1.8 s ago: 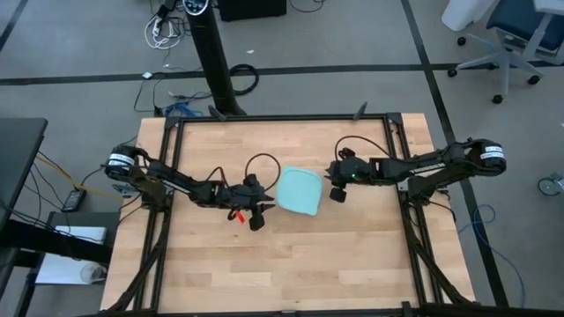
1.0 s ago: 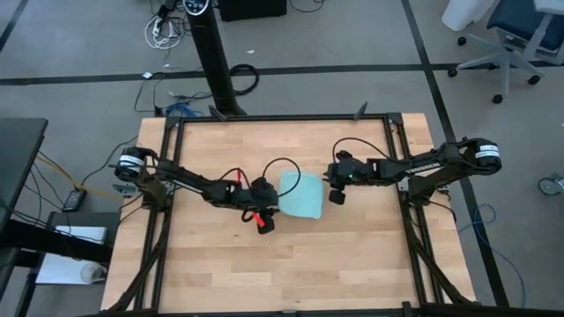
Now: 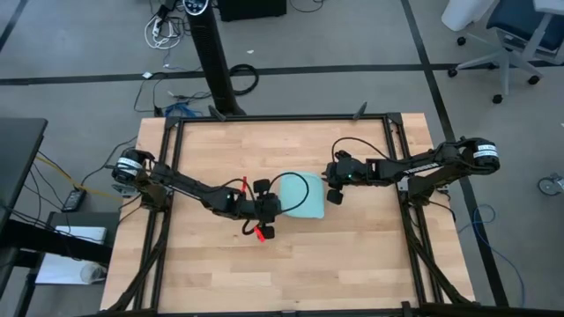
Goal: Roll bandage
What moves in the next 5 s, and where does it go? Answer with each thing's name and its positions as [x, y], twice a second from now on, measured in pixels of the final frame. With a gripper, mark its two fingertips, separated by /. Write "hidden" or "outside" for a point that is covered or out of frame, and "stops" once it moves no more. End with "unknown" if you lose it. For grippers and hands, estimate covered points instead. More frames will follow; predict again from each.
teal plastic lid: [301, 195] [302, 195] [302, 195] [302, 195] [303, 195] [306, 195] [308, 195] [309, 196] [311, 200] stops
clear plastic container: [301, 196] [302, 196] [302, 196] [302, 196] [303, 196] [306, 196] [308, 196] [309, 197] [311, 200] stops
robot's left gripper: [281, 204]/[281, 210] [283, 204]/[284, 210] [288, 194]/[289, 200] [291, 183]/[292, 189] [292, 190]/[293, 196] [292, 191]/[293, 197] [293, 191]/[294, 197] [294, 194]/[295, 198] [298, 195]/[298, 199] stops
robot's right gripper: [321, 179]/[322, 175] [325, 178]/[326, 174] [325, 176]/[327, 171] [312, 188]/[313, 183] [312, 189]/[313, 185] [311, 186]/[312, 182] [299, 190]/[299, 188] [308, 189]/[307, 188] [311, 195]/[311, 195] [312, 191]/[312, 191] [311, 200]/[311, 200]

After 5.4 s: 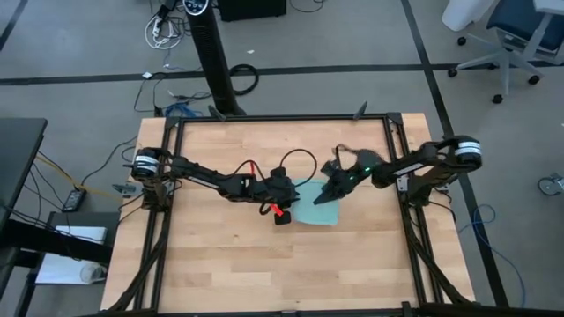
teal plastic lid: [316, 202] [318, 201] [319, 201] [319, 201] [319, 201] [320, 200] [320, 200] [315, 203] [303, 207] [295, 207] [293, 208]
clear plastic container: [316, 202] [318, 201] [319, 201] [319, 201] [319, 201] [320, 200] [320, 200] [315, 203] [303, 207] [296, 207] [293, 208]
robot's left gripper: [299, 195]/[299, 200] [299, 195]/[300, 199] [299, 196]/[299, 200] [299, 196]/[299, 200] [299, 196]/[299, 200] [300, 198]/[301, 202] [301, 197]/[302, 202] [301, 197]/[302, 202] [301, 197]/[302, 201] [305, 197]/[305, 201] [309, 199]/[310, 204]
robot's right gripper: [313, 204]/[313, 204] [319, 210]/[319, 210] [318, 203]/[318, 203] [329, 207]/[329, 207] [346, 194]/[346, 194] [350, 193]/[350, 193] [348, 192]/[348, 192] [336, 199]/[336, 197] [325, 206]/[326, 199] [319, 205]/[320, 198] [325, 215]/[325, 208]

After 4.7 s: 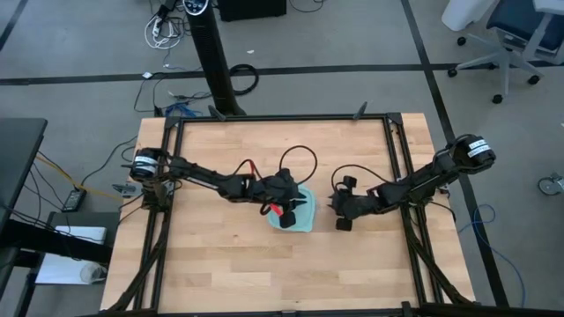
teal plastic lid: [293, 208] [293, 208] [293, 208] [293, 208] [292, 208] [291, 208] [292, 208] [293, 205] [297, 200] [306, 197] [315, 193]
clear plastic container: [293, 208] [293, 208] [293, 208] [293, 208] [293, 208] [293, 208] [293, 208] [293, 206] [297, 202] [306, 199] [315, 195]
robot's left gripper: [306, 198]/[306, 202] [311, 205]/[311, 210] [293, 190]/[294, 194] [286, 182]/[287, 185] [277, 177]/[279, 180] [277, 177]/[279, 180] [276, 179]/[278, 183] [275, 178]/[277, 181] [276, 181]/[277, 184] [277, 181]/[279, 185] [279, 185]/[280, 189]
robot's right gripper: [328, 205]/[329, 198] [324, 217]/[323, 211] [317, 229]/[316, 223] [312, 234]/[311, 230] [310, 234]/[309, 230] [309, 231]/[307, 228] [308, 230]/[308, 230] [310, 227]/[310, 227] [313, 222]/[313, 222] [322, 222]/[321, 222] [327, 222]/[326, 220]

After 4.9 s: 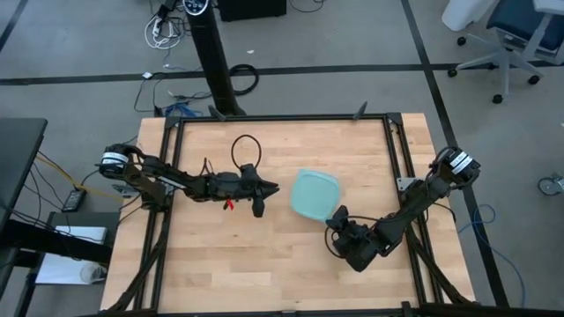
teal plastic lid: [315, 195] [319, 188] [319, 188] [317, 189] [307, 192] [297, 197] [295, 198] [295, 198] [289, 200] [285, 202] [284, 202]
clear plastic container: [315, 196] [319, 190] [319, 190] [317, 191] [307, 194] [298, 200] [297, 201] [297, 201] [291, 203] [286, 205] [285, 205]
robot's left gripper: [279, 186]/[280, 189] [282, 190]/[283, 193] [287, 185]/[288, 189] [287, 191]/[288, 194] [287, 191]/[288, 194] [287, 192]/[287, 196] [289, 191]/[290, 194] [283, 198]/[284, 202] [279, 202]/[280, 205] stops
robot's right gripper: [327, 223]/[327, 222] [332, 215]/[332, 211] [355, 189]/[357, 185] [348, 184]/[350, 180] [333, 197]/[334, 193] [327, 210]/[328, 206] [324, 238]/[325, 234] [332, 201]/[333, 197] [318, 199]/[319, 194] [310, 205]/[310, 200] [311, 202]/[312, 198]

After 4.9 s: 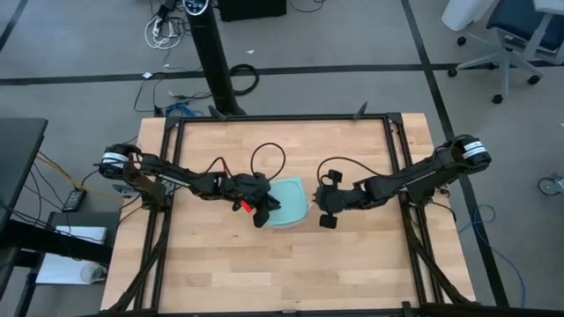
teal plastic lid: [285, 202] [281, 202] [278, 203] [278, 203] [277, 203] [276, 206] [275, 209] [277, 211] [275, 211] [271, 210] [269, 210]
clear plastic container: [285, 205] [282, 206] [279, 206] [279, 206] [279, 207] [277, 210] [274, 213] [275, 213] [273, 214] stops
robot's left gripper: [280, 204]/[281, 207] [272, 206]/[273, 209] [273, 206]/[274, 211] [260, 199]/[261, 203] [253, 194]/[254, 197] [253, 195]/[255, 198] [254, 196]/[256, 199] [256, 198]/[257, 201] [258, 198]/[260, 201] [258, 199]/[260, 202] [249, 184]/[252, 187]
robot's right gripper: [313, 200]/[313, 196] [304, 206]/[304, 202] [311, 210]/[311, 206] [315, 209]/[316, 205] [306, 207]/[307, 203] [298, 212]/[298, 208] [298, 219]/[298, 215] [300, 218]/[301, 214] [297, 222]/[298, 218] [293, 219]/[294, 215] [292, 221]/[292, 216]

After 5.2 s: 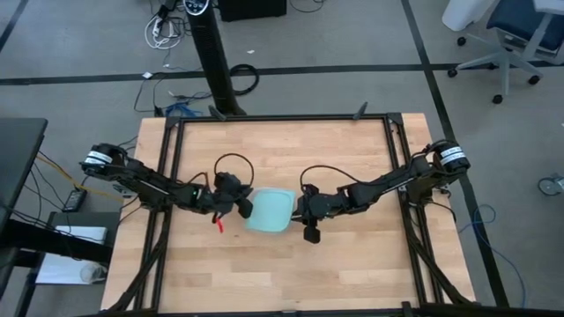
teal plastic lid: [269, 210] [272, 212] [280, 219] [280, 219] [279, 219] [279, 219] [278, 218] [288, 212] [304, 203] [321, 194] [324, 200]
clear plastic container: [270, 212] [273, 216] [275, 217] [275, 217] [275, 217] [275, 217] [275, 217] [275, 217] [276, 217] [276, 217] [266, 225]
red bandage in clear bag: hidden hidden hidden hidden hidden hidden hidden hidden hidden [276, 214] [266, 223]
robot's left gripper: [251, 186]/[253, 189] [255, 191]/[257, 194] [256, 192]/[258, 195] stops
robot's right gripper: [291, 219]/[292, 215] [289, 202]/[290, 198] [300, 178]/[301, 174] [313, 222]/[313, 217] [305, 233]/[304, 228] [304, 236]/[301, 230] [300, 231]/[297, 226] [299, 229]/[299, 228] [306, 211]/[306, 211] [334, 207]/[333, 206] [340, 222]/[338, 214]

